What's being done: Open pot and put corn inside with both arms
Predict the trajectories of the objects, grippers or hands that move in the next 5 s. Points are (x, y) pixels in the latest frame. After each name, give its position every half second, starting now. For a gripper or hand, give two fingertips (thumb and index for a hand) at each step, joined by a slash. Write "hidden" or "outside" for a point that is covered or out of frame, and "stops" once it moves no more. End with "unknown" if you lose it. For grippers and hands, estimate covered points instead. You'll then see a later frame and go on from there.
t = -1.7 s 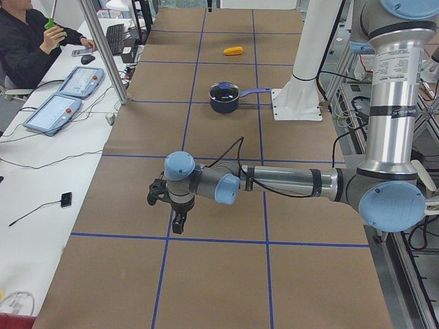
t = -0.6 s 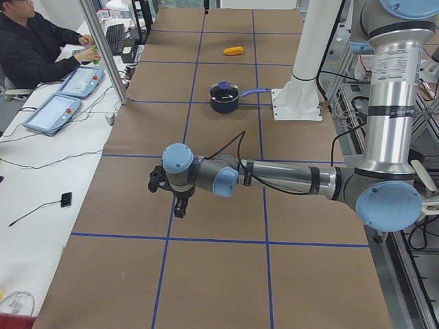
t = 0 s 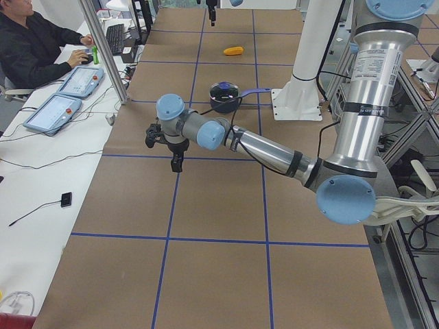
left gripper: (176, 172)/(178, 168) (184, 146)/(186, 142) (192, 120)/(193, 116) (198, 105)/(198, 101) (199, 104)/(199, 101) (200, 103)/(200, 100) (200, 103)/(200, 99) (200, 103)/(200, 99) (201, 102)/(201, 99) (207, 97)/(207, 94) (213, 92)/(213, 89)
right gripper: (213, 26)/(213, 23) (220, 35)/(219, 32) (227, 44)/(226, 41) (231, 50)/(230, 47) (232, 51)/(231, 48) (233, 52)/(232, 49) (234, 53)/(233, 49) (234, 53)/(233, 49) (233, 53)/(232, 49) (227, 51)/(226, 48) (221, 49)/(220, 46)
hand on the right: (88, 44)/(93, 43) (96, 38)/(102, 37) (104, 32)/(111, 31) (108, 29)/(115, 28) (85, 23)/(87, 21) (61, 18)/(59, 13) (38, 13)/(33, 7) (40, 13)/(34, 7) (42, 13)/(36, 8) (59, 24)/(54, 22) (75, 36)/(75, 35)

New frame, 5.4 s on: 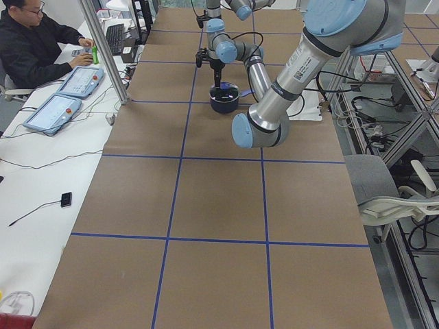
glass lid with blue knob: (224, 90) (224, 90) (224, 90) (223, 91) (219, 91) (216, 92) (213, 95) (211, 102) (209, 116) (208, 141) (206, 166)
yellow corn cob: hidden hidden hidden (216, 53) hidden hidden hidden hidden (225, 96) hidden (225, 98)
left gripper: (217, 89)/(217, 86) (220, 89)/(220, 85) (222, 88)/(222, 85) (222, 88)/(222, 85) (218, 89)/(218, 86) (215, 90)/(215, 87) (212, 94)/(212, 90) (209, 100)/(210, 97) (207, 114)/(208, 109) (205, 139)/(206, 134) (199, 165)/(203, 160)
right gripper: (216, 49)/(215, 46) (216, 51)/(215, 48) (217, 54)/(215, 50) (217, 57)/(216, 54) (219, 63)/(218, 59) (221, 68)/(219, 64) (222, 76)/(221, 72) (224, 88)/(223, 85) (225, 93)/(223, 89) (223, 84)/(222, 80) (219, 78)/(218, 74)
hand on the left: (88, 55)/(93, 57) (87, 54)/(93, 56) (87, 53)/(92, 56) (87, 52)/(92, 56) (87, 53)/(92, 56) (87, 53)/(92, 56) (87, 53)/(93, 56) (87, 53)/(93, 56) (86, 53)/(92, 56) (83, 52)/(89, 55) (80, 51)/(85, 54)

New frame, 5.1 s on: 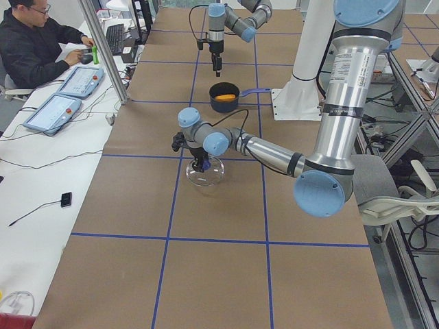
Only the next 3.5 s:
left gripper: (198, 170)/(202, 164) (192, 183)/(196, 178) (187, 197)/(190, 192) (184, 214)/(187, 209) (184, 222)/(187, 217) (184, 224)/(188, 219) stops
right gripper: (218, 77)/(217, 73) (211, 70)/(211, 67) (205, 63)/(205, 60) (200, 45)/(200, 42) (202, 32)/(202, 29) (207, 25)/(207, 23) (213, 18)/(213, 16) (216, 15)/(216, 13)

